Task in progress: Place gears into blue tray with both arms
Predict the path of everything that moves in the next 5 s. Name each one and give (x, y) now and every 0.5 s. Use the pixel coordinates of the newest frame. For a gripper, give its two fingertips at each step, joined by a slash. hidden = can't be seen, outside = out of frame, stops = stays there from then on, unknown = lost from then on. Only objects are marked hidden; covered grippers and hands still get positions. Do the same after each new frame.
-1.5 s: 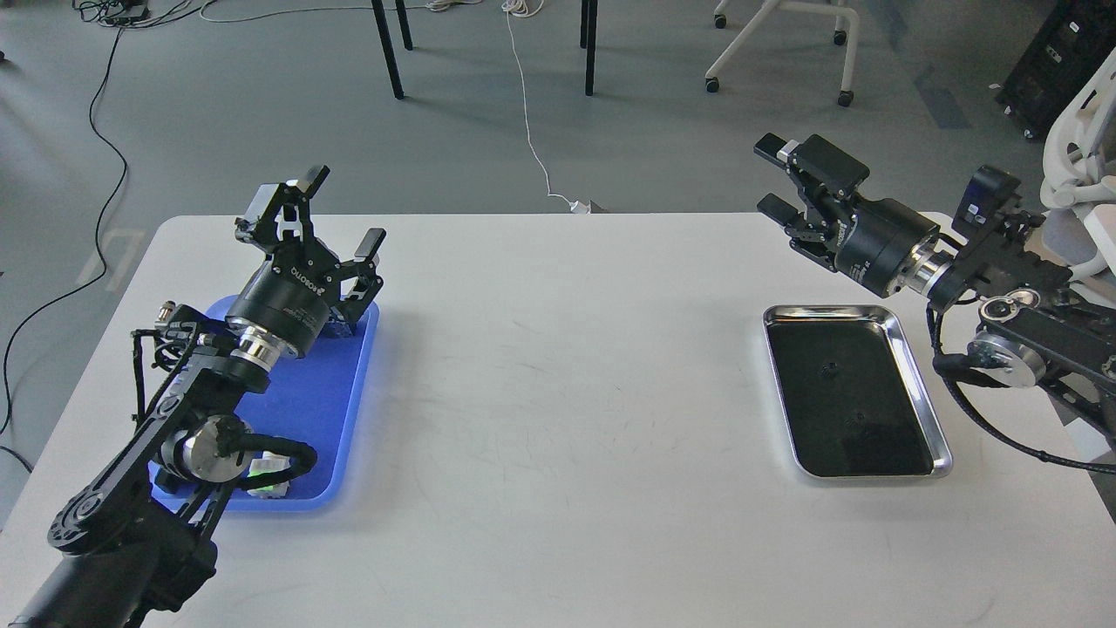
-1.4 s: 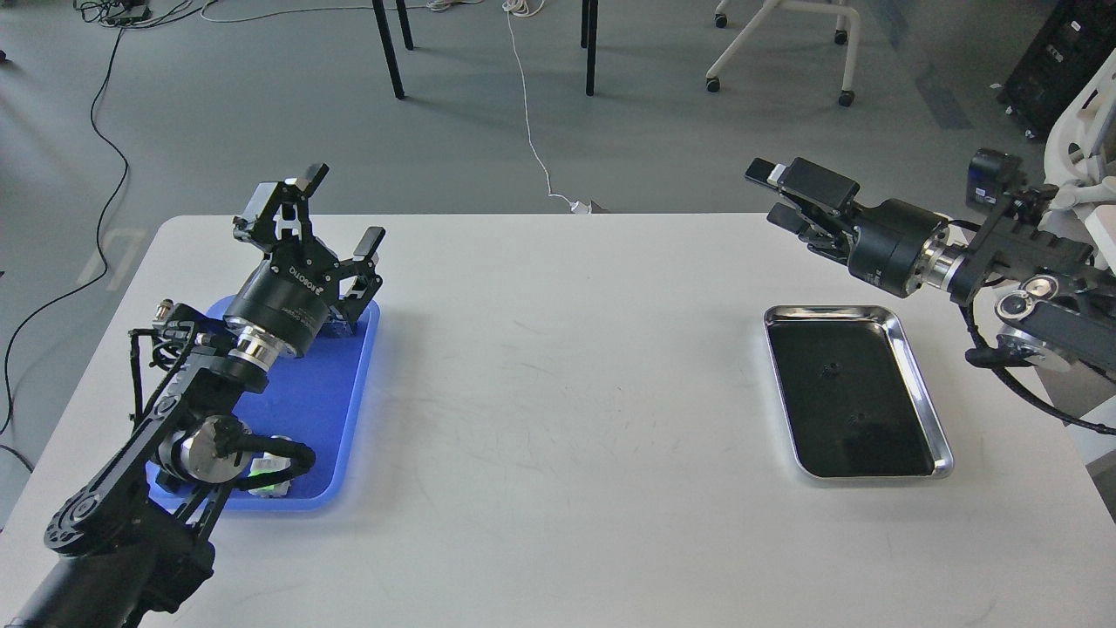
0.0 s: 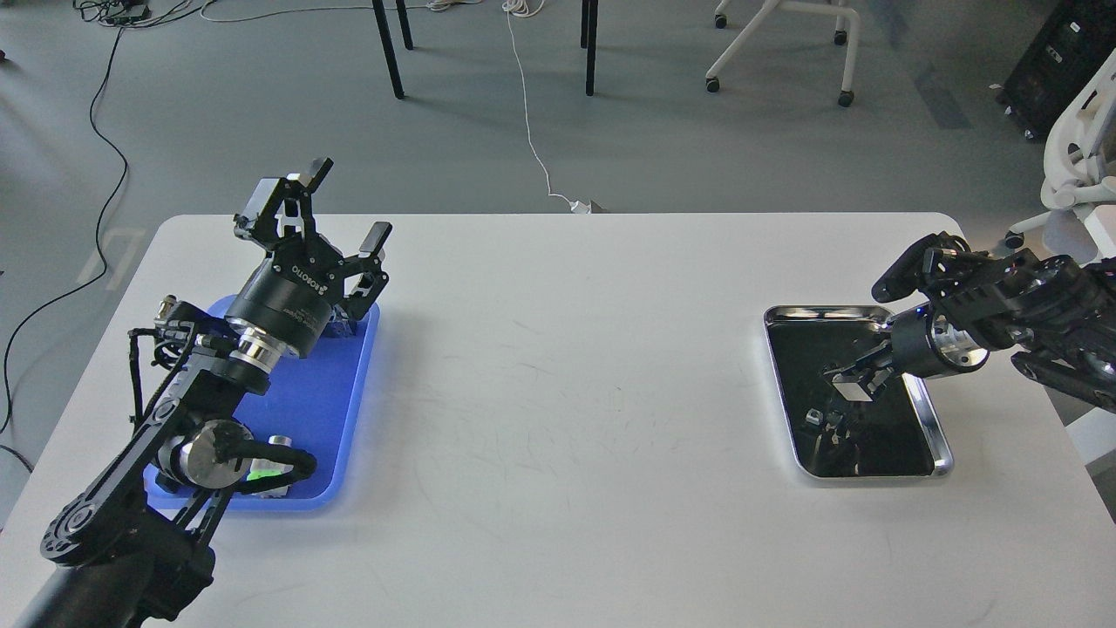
small black gear: (832, 368) (832, 368) (832, 368) (813, 348) (787, 320) (704, 318) (590, 381) (588, 410) stops
robot's left gripper: (324, 164)/(382, 222) (325, 165)/(383, 223) (325, 165)/(383, 223) (324, 165)/(383, 222) (325, 163)/(384, 221) (321, 166)/(380, 224) (318, 165)/(376, 223) (318, 165)/(376, 224) (318, 165)/(376, 224) (353, 177)/(402, 238) (602, 326)/(567, 321)
robot's right gripper: (831, 381)/(858, 352) (829, 385)/(854, 357) (823, 375)/(841, 355) (820, 375)/(829, 364) (808, 359)/(817, 352) (693, 305)/(702, 299) (583, 400)/(590, 392) (580, 415)/(599, 398) (587, 367)/(631, 339) (698, 147)/(713, 195) (876, 127)/(820, 188)

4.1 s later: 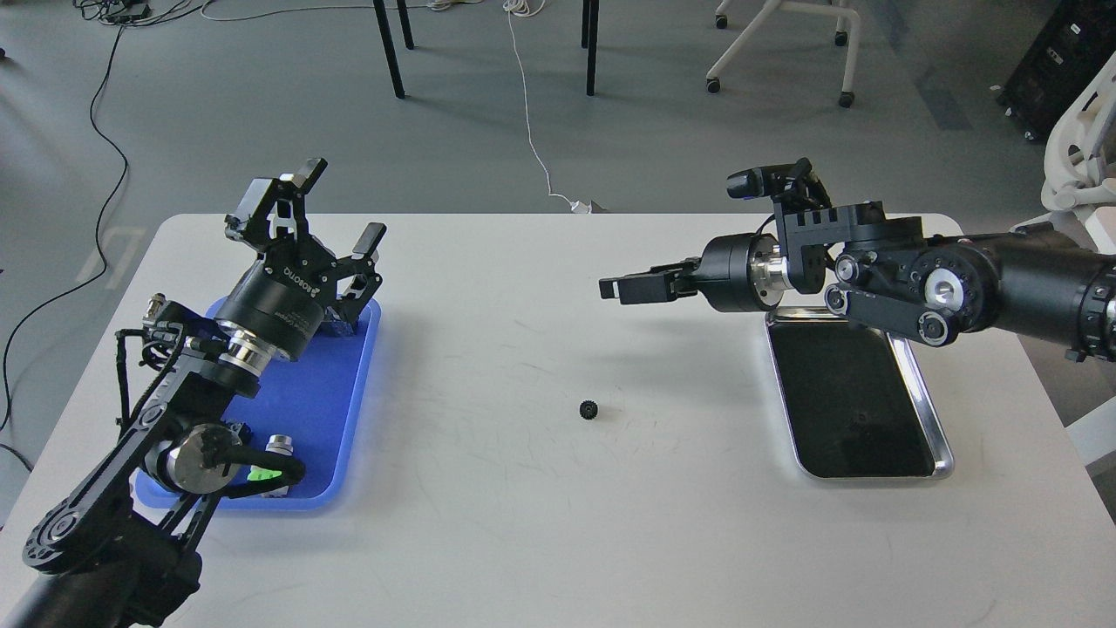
small black gear: (588, 410) (588, 410) (588, 410) (588, 410) (588, 410) (588, 410) (566, 387) (420, 359) (284, 369) (272, 387) (260, 403)
robot's left gripper: (318, 165)/(376, 224) (410, 193)/(441, 253) (618, 387)/(578, 352) (619, 417)/(589, 373) (617, 420)/(599, 393) (605, 417)/(599, 406) (597, 405)/(593, 398) (431, 332)/(425, 324) (297, 366)/(288, 358) (294, 387)/(252, 355) (350, 274)/(301, 256)
robot's right gripper: (600, 305)/(647, 289) (756, 122)/(743, 185) (908, 148)/(848, 207) (929, 187)/(866, 242) stops

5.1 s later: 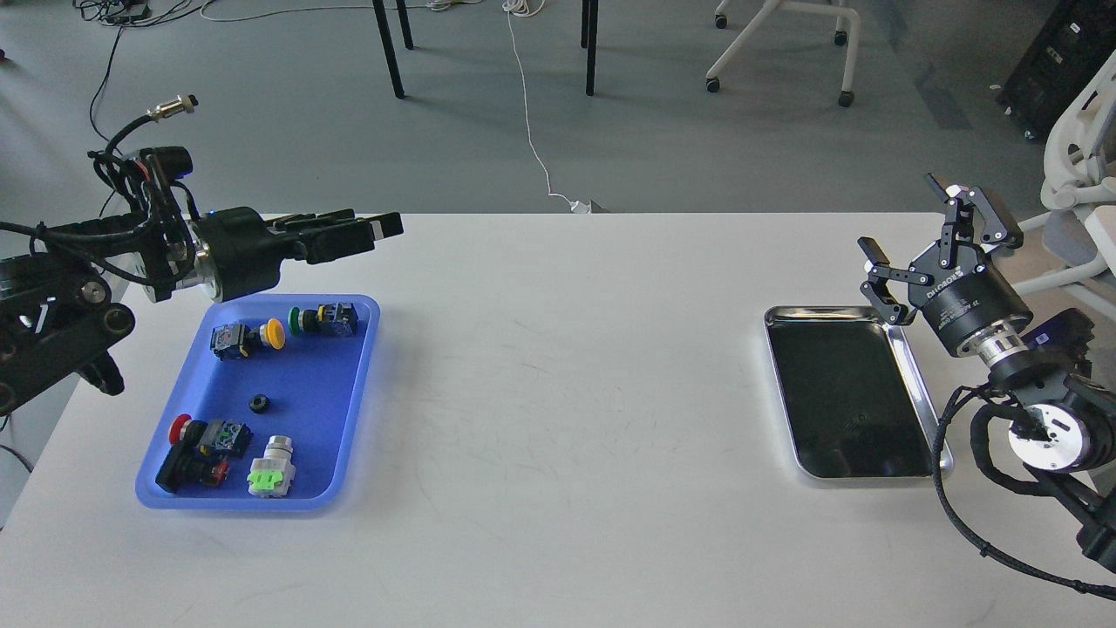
small black gear: (860, 417) (860, 417) (860, 417) (860, 417) (860, 417) (860, 417) (858, 415) (853, 409) (835, 369) (661, 344) (595, 391)
robot's left gripper: (388, 228)/(345, 225) (409, 90)/(434, 152) (392, 123)/(432, 187) (388, 130)/(429, 194) (392, 134)/(434, 198) stops
robot's right gripper: (927, 180)/(865, 237) (862, 165)/(853, 223) (894, 387)/(946, 353) (854, 425)/(894, 383) (849, 429)/(881, 395) (844, 431)/(872, 401) (845, 434)/(868, 409) (848, 426)/(854, 419) (829, 371)/(834, 365) (651, 342)/(656, 336) (579, 400)/(584, 394)

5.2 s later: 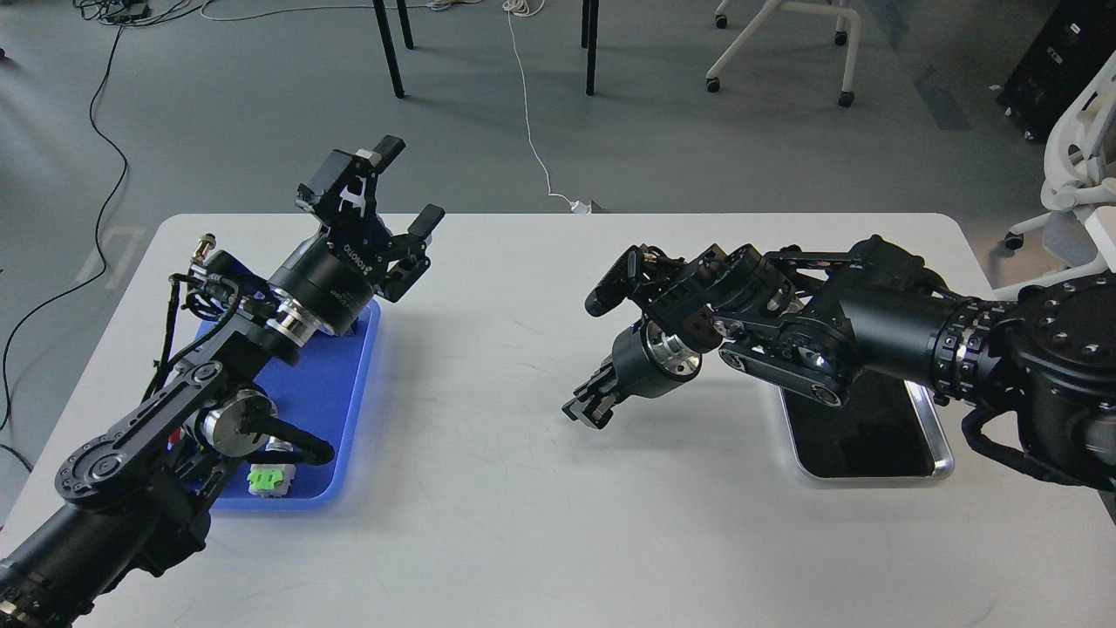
small black gear: (575, 410) (577, 417) (577, 420) (577, 422) (577, 422) (577, 422) (577, 422) (577, 422) (569, 408) (517, 367) (343, 335)
robot's left gripper: (394, 144)/(435, 207) (393, 151)/(434, 214) (389, 150)/(430, 212) (384, 141)/(425, 202) (590, 335)/(553, 325) (634, 431)/(604, 375) (615, 439)/(589, 393) (602, 437)/(586, 409) (575, 428)/(570, 420) (545, 351)/(539, 342) (347, 338)/(340, 330)
robot's right gripper: (574, 412)/(579, 405) (566, 439)/(592, 403) (584, 359)/(628, 333) (732, 185)/(730, 243) (913, 194)/(854, 252) (945, 202)/(881, 258) (951, 207)/(888, 263) (951, 210)/(888, 266) (951, 210)/(887, 266) (946, 212)/(883, 268) (925, 213)/(863, 268)

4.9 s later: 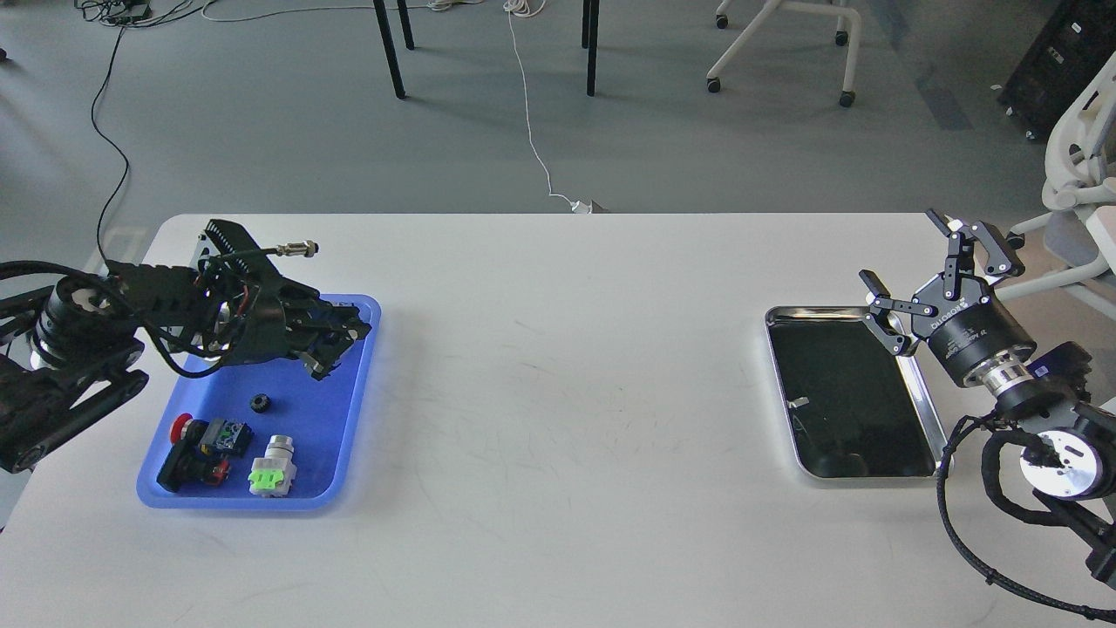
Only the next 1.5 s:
small black gear: (352, 328) (300, 370) stops
robot's left gripper: (362, 331)/(355, 322) (317, 373)/(304, 361) (319, 378)/(276, 341) (416, 185)/(397, 216)

